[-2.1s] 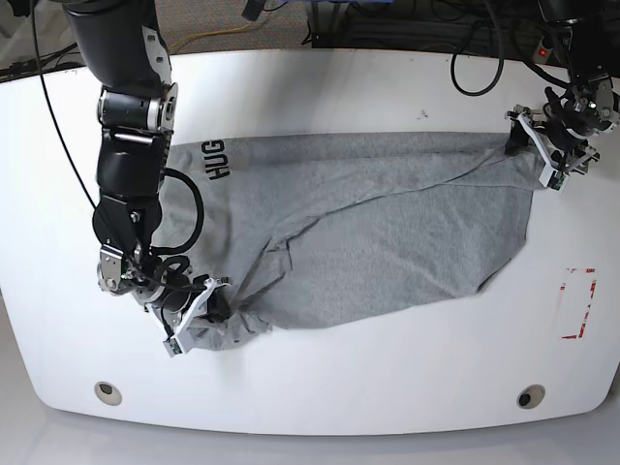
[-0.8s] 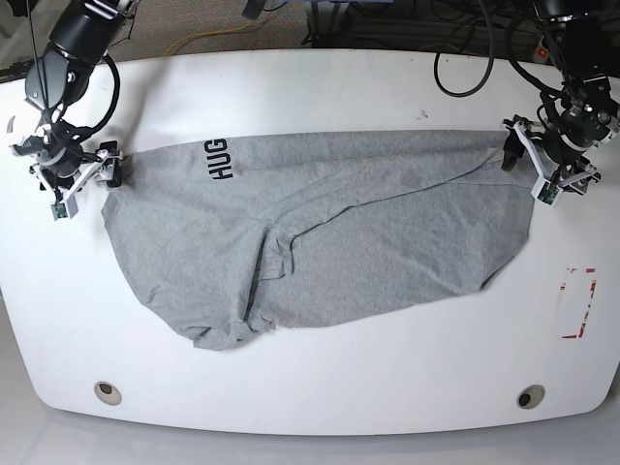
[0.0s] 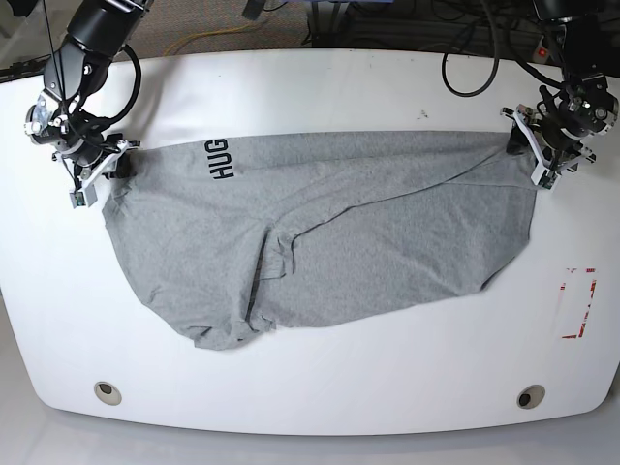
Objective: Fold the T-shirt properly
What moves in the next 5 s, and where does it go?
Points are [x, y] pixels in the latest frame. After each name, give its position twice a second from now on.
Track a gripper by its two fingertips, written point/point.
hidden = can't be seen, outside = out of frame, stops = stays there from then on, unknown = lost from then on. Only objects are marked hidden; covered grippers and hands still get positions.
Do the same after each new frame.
grey T-shirt: [314, 227] [314, 194] [313, 181] stops
robot's left gripper: [537, 170]/[513, 158] [552, 136]/[524, 120] [562, 140]/[532, 124] [576, 196]/[544, 181] [571, 197]/[539, 183] [570, 184]/[538, 169] [570, 183]/[538, 168] [578, 226]/[525, 210] [564, 248]/[521, 245] [530, 245]/[489, 241] [514, 243]/[506, 242]
robot's right gripper: [123, 175]/[116, 175] [112, 131]/[105, 132] [110, 125]/[85, 128] [124, 190]/[91, 196] [151, 276]/[122, 281] [184, 287]/[157, 289] [203, 280]/[177, 285] [201, 281]/[200, 282] stops

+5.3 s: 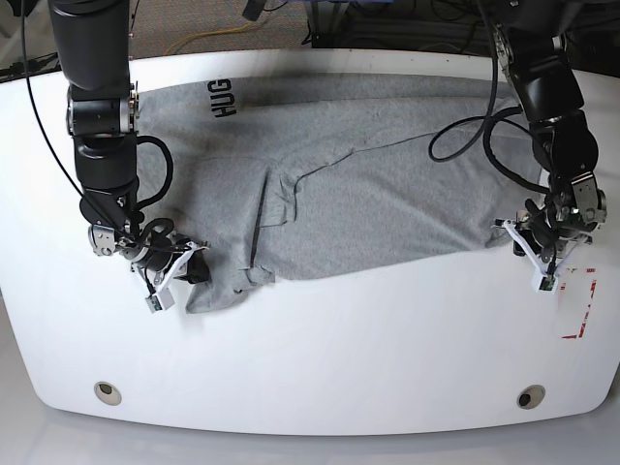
grey T-shirt: [317, 178] [317, 178] [317, 178] [321, 179] [324, 180] [326, 182] [329, 184] [331, 185] [336, 187] stops
robot's left gripper: [526, 259]/[518, 258] [540, 258]/[513, 251] [540, 236]/[512, 231] [524, 238]/[521, 238] [549, 262]/[546, 261] [559, 254]/[527, 246] [547, 250]/[517, 245] [530, 254]/[527, 254] [551, 284]/[546, 282] [573, 295]/[535, 284] [567, 276]/[532, 278]

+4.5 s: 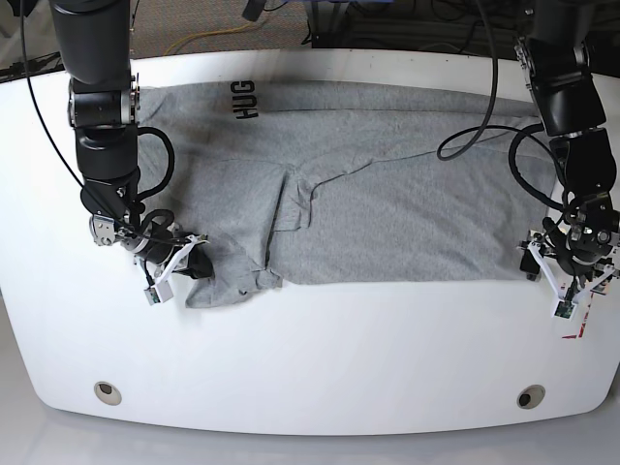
grey T-shirt: [336, 188] [336, 188] [336, 188] [336, 189] [335, 189] [329, 196] [323, 197] [323, 173] [322, 158] stops
robot's left gripper: [573, 295]/[535, 284] [567, 276]/[532, 278] [549, 268]/[518, 278] [516, 278]/[514, 279] [514, 292]/[513, 292] [518, 294]/[517, 293] [526, 276]/[525, 275] [529, 223]/[528, 223] [530, 186]/[529, 185] [558, 191]/[523, 174] [530, 216]/[498, 197]
robot's right gripper: [205, 270]/[203, 270] [205, 270]/[204, 270] [205, 270]/[204, 270] [205, 270]/[204, 270] [203, 271]/[202, 271] [170, 298]/[169, 299] [160, 277]/[158, 278] [151, 215]/[149, 216] [166, 156]/[165, 157] [157, 154]/[122, 163] [183, 180]/[157, 185]

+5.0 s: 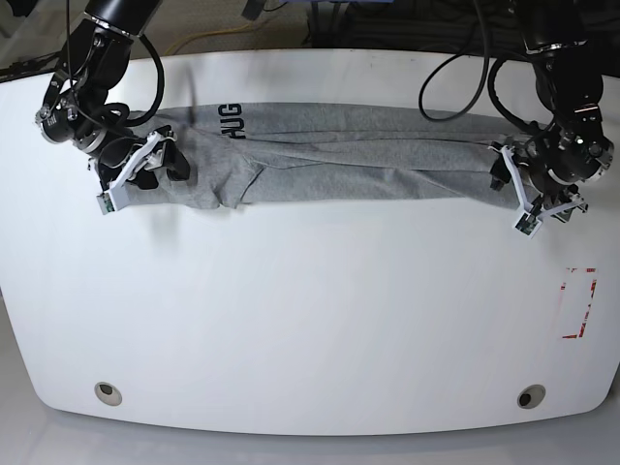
grey T-shirt: [322, 156] [326, 166] [320, 171] [318, 171] [316, 171] [314, 171] [293, 174] [264, 177] [253, 179] stops
robot's left gripper: [530, 216]/[498, 197] [532, 191]/[503, 175] [571, 213]/[539, 203] [579, 194]/[543, 189] [544, 174]/[512, 172] [509, 173]/[502, 172] [481, 200]/[473, 195] [367, 216]/[360, 208] [322, 210]/[316, 203] [269, 201]/[257, 174] [353, 248]/[334, 222]
robot's right gripper: [183, 180]/[157, 185] [177, 189]/[153, 192] [162, 201]/[137, 205] [161, 202]/[137, 206] [161, 202]/[136, 206] [167, 202]/[143, 206] [168, 202]/[144, 206] [168, 202]/[144, 206] [174, 204]/[149, 208] [174, 204]/[150, 208] [170, 216]/[144, 220]

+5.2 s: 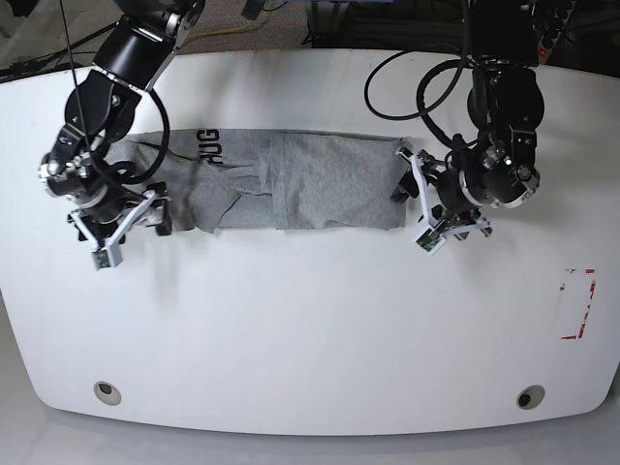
grey T-shirt: [249, 179] [249, 179] [250, 180] [247, 181] [232, 181] [252, 194] [286, 196] [287, 198] [284, 194] [294, 188] [295, 189]
robot's left gripper: [410, 227]/[388, 206] [418, 213]/[399, 197] [412, 202]/[394, 189] [412, 202]/[395, 189] [399, 197]/[382, 184] [380, 200]/[363, 188] [366, 199]/[349, 188] [365, 199]/[348, 187] [366, 200]/[348, 189] [399, 222]/[379, 211] [506, 231]/[486, 220]
robot's right gripper: [162, 234]/[124, 238] [95, 230]/[69, 216] [117, 199]/[94, 184] [146, 193]/[133, 188] [115, 203]/[112, 202] [173, 222]/[171, 223] [273, 209]/[270, 210] [318, 207]/[314, 209] [347, 189]/[308, 221] [337, 181]/[300, 214] [351, 193]/[315, 223]

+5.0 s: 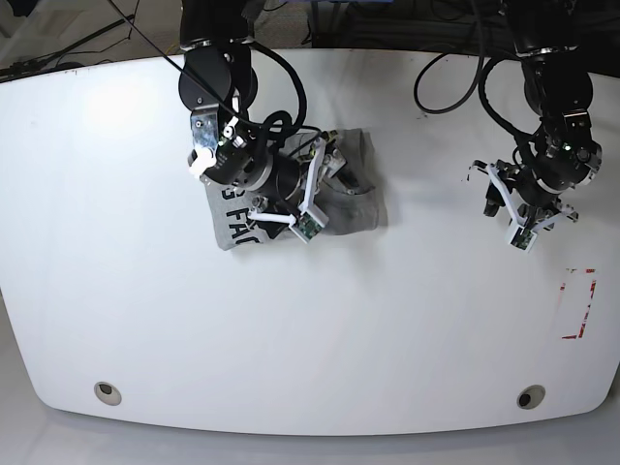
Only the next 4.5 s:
grey T-shirt: [295, 189] [290, 195] [291, 197] [293, 205] [296, 212] [299, 213] [301, 214] [298, 213] [318, 218] [350, 223]
robot's left gripper: [506, 231]/[486, 220] [474, 220]/[456, 206] [363, 234]/[346, 214] [338, 227]/[323, 209] [348, 245]/[333, 230] [360, 254]/[345, 235] [353, 195]/[340, 175] [360, 240]/[346, 223] [379, 280]/[364, 264] [389, 299]/[373, 281]
robot's right gripper: [351, 193]/[315, 223] [304, 254]/[269, 272] [233, 246]/[195, 261] [224, 235]/[206, 239] [218, 246]/[200, 249] [210, 269]/[190, 276] [229, 262]/[211, 270] [222, 229]/[203, 241] [268, 206]/[248, 218] [285, 205]/[265, 217]

